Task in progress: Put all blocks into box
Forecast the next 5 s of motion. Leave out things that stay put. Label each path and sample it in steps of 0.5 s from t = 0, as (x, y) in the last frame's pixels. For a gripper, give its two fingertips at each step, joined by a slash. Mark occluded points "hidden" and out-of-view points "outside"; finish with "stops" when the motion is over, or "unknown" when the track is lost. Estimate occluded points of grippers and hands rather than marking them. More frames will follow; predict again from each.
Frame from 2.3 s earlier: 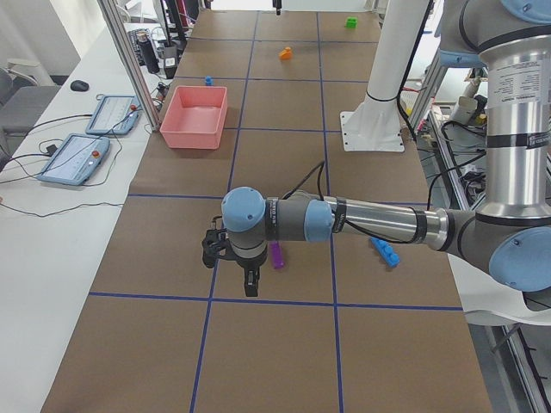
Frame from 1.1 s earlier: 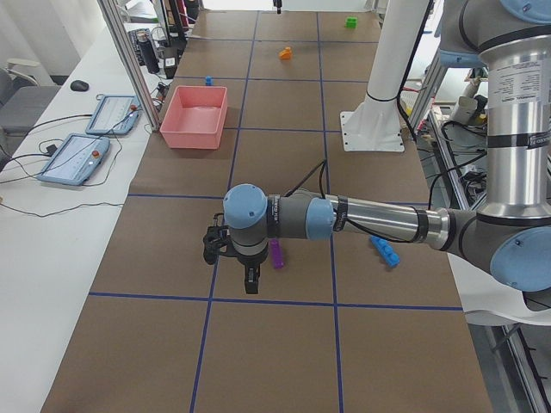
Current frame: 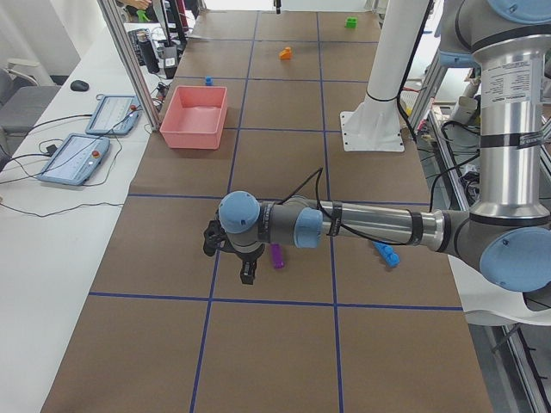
orange block: (285, 53) (285, 53) (285, 53) (285, 53) (285, 53) (284, 53) (271, 52) (259, 50) (242, 55) (216, 69) (203, 87)
robot's left gripper: (251, 276)/(257, 246) (248, 266)/(257, 239) (246, 256)/(254, 229) (245, 252)/(253, 226) (245, 252)/(253, 226) (245, 252)/(253, 226) (245, 250)/(252, 224) (236, 237)/(242, 212) (236, 235)/(249, 216) (249, 245)/(270, 233) (257, 256)/(280, 244)
robot's right gripper: (281, 13)/(278, 6) (283, 16)/(281, 11) (285, 23)/(283, 20) (284, 35)/(282, 32) (284, 53)/(282, 47) (287, 59)/(284, 52) (289, 57)/(288, 54) (276, 52)/(275, 49) (239, 56)/(240, 53) (209, 67)/(211, 64) (197, 85)/(201, 82)

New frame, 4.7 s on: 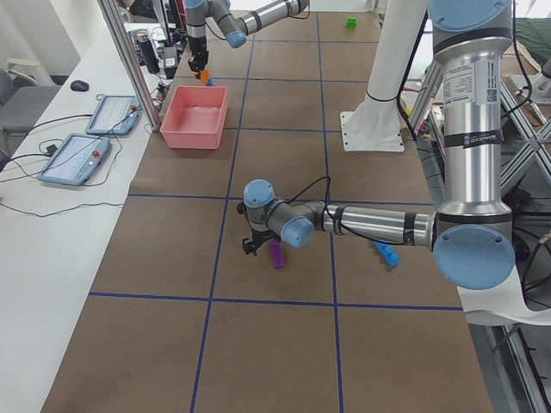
orange block: (203, 76) (204, 98) (204, 119) stops
purple block: (276, 253) (276, 253) (276, 253) (276, 253) (276, 253) (253, 205) (228, 154) (208, 116) (202, 123) stops
robot's left gripper: (255, 252)/(277, 241) (258, 257)/(280, 245) (262, 255)/(284, 244) (263, 254)/(284, 244) (269, 253)/(277, 248) (258, 214)/(264, 208) (230, 154)/(234, 147) (198, 112)/(201, 105) (191, 108)/(195, 98) (192, 105)/(197, 89) (210, 99)/(214, 84)
robot's right gripper: (201, 78)/(204, 75) (196, 92)/(200, 89) (196, 97)/(205, 90) (194, 83)/(204, 77) (205, 60)/(212, 55) (226, 49)/(231, 44) (253, 39)/(256, 33) (282, 32)/(283, 26) (311, 27)/(309, 21) (335, 21)/(334, 14) (349, 22)/(350, 16)

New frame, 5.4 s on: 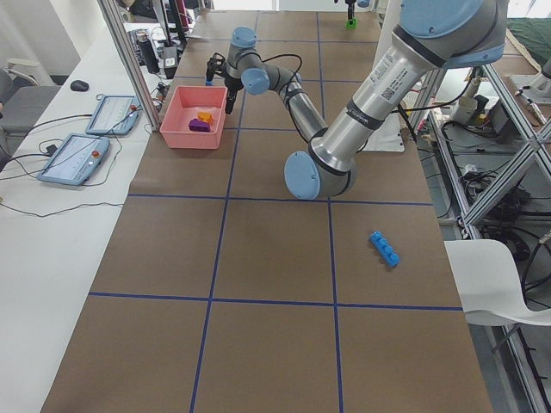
green block: (351, 22) (350, 23) (326, 18) (299, 12) (273, 11) (252, 28) (231, 51) (215, 72) (206, 90) (209, 100) (213, 110)
robot's left gripper: (228, 114)/(232, 97) (248, 135)/(251, 117) (271, 175)/(277, 158) (301, 208)/(314, 192) (336, 231)/(352, 217) (364, 230)/(381, 218) (374, 235)/(392, 224) (377, 240)/(396, 230) (381, 242)/(400, 232) (379, 243)/(398, 233) (375, 247)/(394, 239)
robot's right gripper: (354, 24)/(355, 17) (355, 25)/(357, 19) (348, 23)/(349, 21) (316, 10)/(317, 8) (273, 12)/(274, 10) (256, 30)/(257, 28) (235, 53)/(238, 50) (212, 77)/(216, 75) (207, 94)/(211, 91) (210, 100)/(214, 97) (211, 103)/(217, 98)

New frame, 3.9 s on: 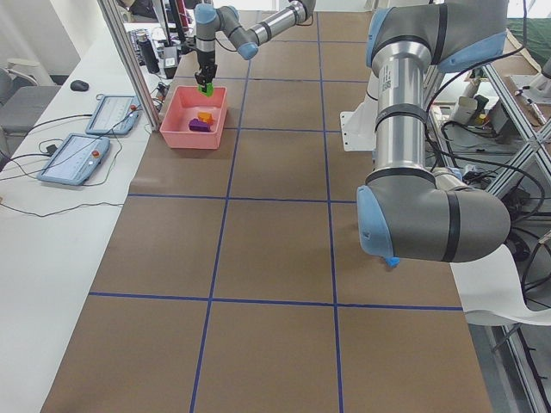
green block: (206, 89) (209, 99) (212, 109) (214, 114) stops
long blue block: (385, 249) (385, 249) (385, 249) (383, 245) (379, 238) (375, 231) (344, 200) (292, 152) (248, 119) (216, 111) (192, 107)
robot's left gripper: (382, 242)/(401, 232) (379, 242)/(399, 233) (375, 247)/(394, 238) (373, 253)/(390, 246) (370, 246)/(380, 241) (366, 238)/(373, 234) (344, 201)/(350, 196) (286, 146)/(290, 141) (232, 113)/(235, 108) (197, 110)/(199, 104) (183, 105)/(185, 99)
robot's right gripper: (206, 92)/(210, 89) (210, 99)/(214, 96) (211, 103)/(217, 98) (207, 89)/(218, 82) (214, 64)/(224, 59) (215, 60)/(225, 56) (223, 46)/(232, 42) (231, 42)/(237, 36) (210, 54)/(218, 46) (202, 65)/(208, 57) (203, 74)/(209, 65)

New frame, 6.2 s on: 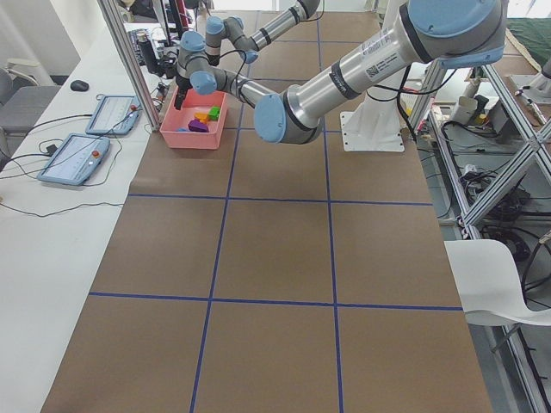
small blue block: hidden hidden (188, 73) (195, 85) (201, 96) (202, 101) (203, 106) stops
robot's left gripper: (178, 109)/(185, 94) (169, 117)/(178, 101) (157, 159)/(170, 141) (165, 188)/(178, 168) (178, 230)/(196, 209) (206, 269)/(223, 245) (222, 273)/(236, 246) (240, 273)/(253, 245) (257, 288)/(268, 260) stops
robot's right gripper: (211, 85)/(213, 81) (196, 69)/(198, 66) (189, 76)/(193, 72) (196, 94)/(199, 91) (202, 100)/(205, 96) (209, 68)/(217, 61) (234, 29)/(238, 21) (261, 12)/(263, 4) (276, 6)/outside stops

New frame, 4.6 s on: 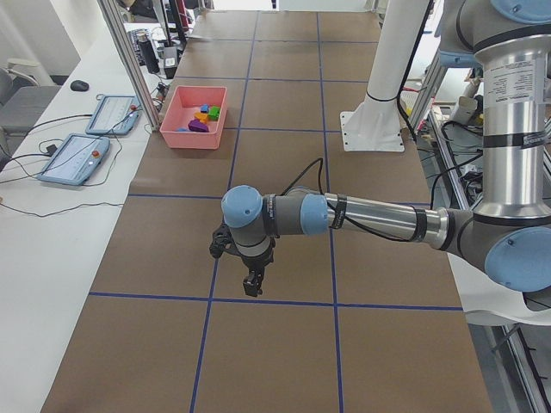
robot's left gripper: (259, 291)/(270, 263) (256, 292)/(268, 263) (256, 293)/(267, 264) (251, 288)/(264, 259) (248, 287)/(261, 259) (246, 287)/(259, 259) (245, 295)/(259, 266) (245, 300)/(257, 271) (248, 302)/(256, 272) (255, 298)/(259, 267) (255, 295)/(258, 265)

